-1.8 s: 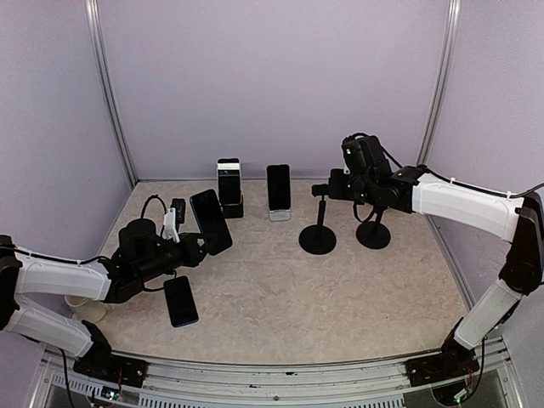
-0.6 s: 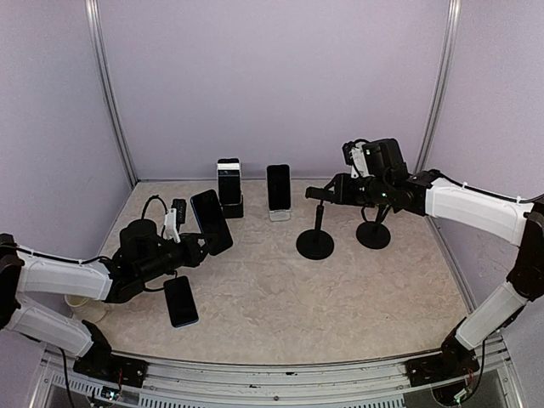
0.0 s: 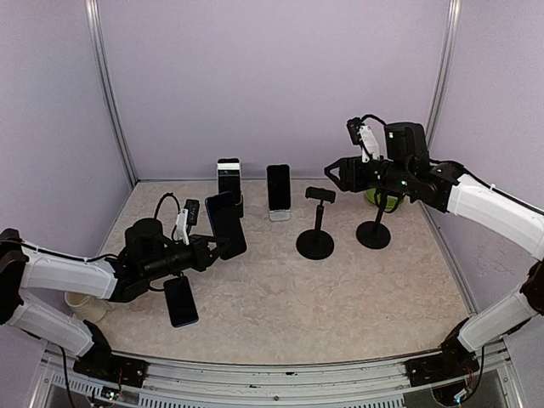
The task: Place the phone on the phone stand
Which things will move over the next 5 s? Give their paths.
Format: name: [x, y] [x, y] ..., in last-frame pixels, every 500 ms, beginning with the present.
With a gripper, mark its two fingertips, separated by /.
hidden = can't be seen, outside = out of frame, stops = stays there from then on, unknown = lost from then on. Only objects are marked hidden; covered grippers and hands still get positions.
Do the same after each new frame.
black phone with blue edge: [226, 225] [243, 228] [261, 233] [273, 239] [277, 243] [277, 243] [278, 244] [279, 246] [279, 246] [313, 213] [345, 194]
robot's left gripper: [227, 241]/[228, 241] [243, 244]/[244, 244] [260, 250]/[261, 251] [270, 257]/[271, 258] [274, 261]/[274, 262] [274, 261]/[274, 262] [274, 262]/[274, 263] [274, 263]/[274, 264] [274, 251]/[277, 267] [268, 238]/[274, 259] [265, 215]/[273, 233]
robot's right gripper: [326, 171]/[343, 168] [303, 185]/[319, 175] [296, 187]/[301, 177] [275, 209]/[274, 199] [261, 213]/[258, 202] [259, 218]/[256, 209] [258, 216]/[257, 214] [258, 217]/[258, 215] [259, 219]/[259, 217] [296, 181]/[297, 179] [335, 162]/[336, 160]

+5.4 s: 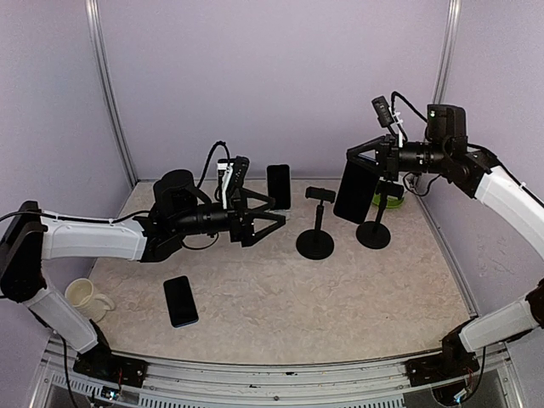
robot's left gripper: [275, 202]/[284, 221] [285, 197]/[291, 212] [290, 191]/[291, 199] [295, 186]/[296, 192] [300, 186]/[302, 192] [307, 190]/[309, 196] [308, 191]/[309, 195] [310, 189]/[309, 193] [310, 192]/[309, 195] [310, 192]/[310, 193] [306, 195]/[306, 197]

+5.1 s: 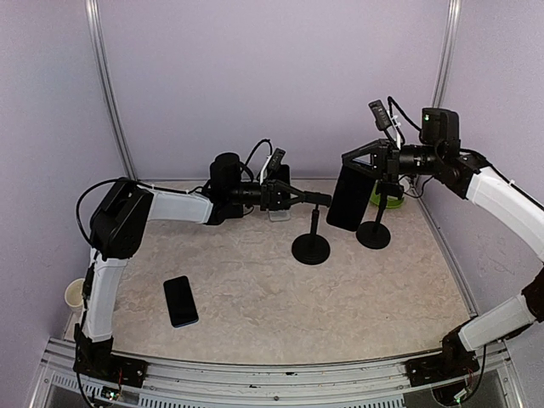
black phone with blue edge: [350, 196] [322, 201] [310, 218] [303, 225] [304, 238] [307, 241] [308, 241] [310, 240] stops
black round-base phone stand: [313, 231] [314, 247] [309, 265] [307, 268] [307, 267] stops
robot's left gripper: [305, 197]/[305, 198] [307, 208]/[306, 209] [303, 223]/[302, 224] [301, 228]/[299, 229] [300, 226]/[298, 228] [300, 225]/[298, 227] [300, 226]/[299, 228] [301, 224]/[300, 226] [297, 223]/[296, 225] stops
robot's right gripper: [343, 161]/[343, 160] [309, 168]/[308, 166] [294, 188]/[293, 187] [288, 196]/[287, 195] [288, 209]/[288, 207] [291, 212]/[291, 211] [295, 213]/[294, 211] [298, 211]/[298, 210] [305, 208]/[305, 207] stops

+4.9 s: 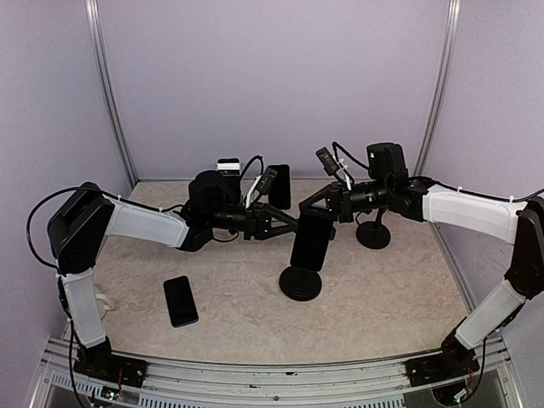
robot's left gripper: [296, 224]/[295, 226] [296, 223]/[295, 227] [292, 206]/[288, 216] [289, 206]/[284, 217] [280, 204]/[275, 216] [269, 198]/[272, 209] [265, 206]/[273, 217] [263, 207]/[272, 218] stops
robot's right gripper: [302, 208]/[302, 207] [301, 208]/[302, 207] [301, 210]/[301, 209] [295, 215]/[295, 213] [295, 215]/[298, 208] [305, 205]/[321, 193] [304, 225]/[325, 212] [313, 243]/[327, 233] [315, 245]/[324, 237] [319, 241]/[328, 235] [318, 241]/[321, 239]

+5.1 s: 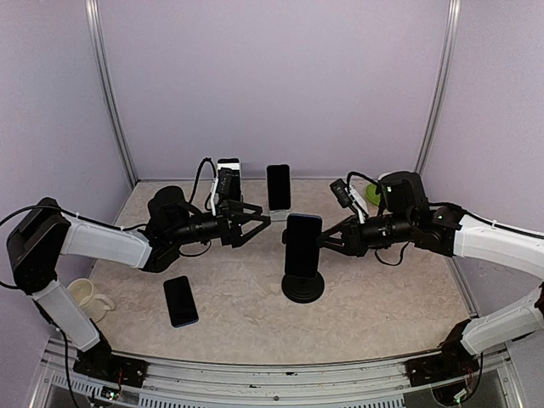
black phone with blue edge: [303, 245] [308, 228] [310, 202] [320, 178] [334, 158] [341, 153] [345, 161] [348, 165] [348, 166] stops
black round-base phone stand: [303, 269] [310, 253] [313, 229] [320, 204] [331, 183] [338, 178] [343, 185] [345, 189] stops
robot's left gripper: [261, 210]/[269, 221] [260, 211]/[268, 222] [258, 213]/[266, 224] [256, 211]/[264, 222] [255, 212]/[262, 223] [251, 210]/[259, 222] [249, 213]/[257, 224] stops
robot's right gripper: [318, 241]/[321, 238] [319, 227]/[323, 224] [324, 194]/[327, 192] [333, 165]/[336, 165] [348, 152]/[351, 153] [354, 145]/[356, 145] [359, 155]/[361, 155] [360, 159]/[362, 159] [360, 159]/[362, 159] [360, 153]/[365, 152] [364, 147]/[374, 145]

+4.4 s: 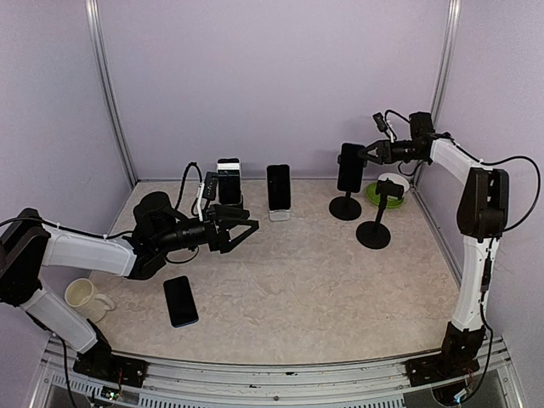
black round-base phone stand: [378, 218] [378, 218] [378, 218] [378, 218] [378, 218] [378, 218] [378, 218] [377, 217] [364, 219] [342, 222] [314, 225]
robot's right gripper: [360, 155]/[364, 154] [363, 147]/[373, 144] [369, 150]/[384, 149] [383, 157]/[404, 158] [387, 169]/[411, 172] [386, 186]/[408, 188] [392, 193]/[408, 195] [396, 195]/[401, 195] [390, 194]/[392, 193] [359, 196]/[361, 196] [324, 198]/[325, 198]

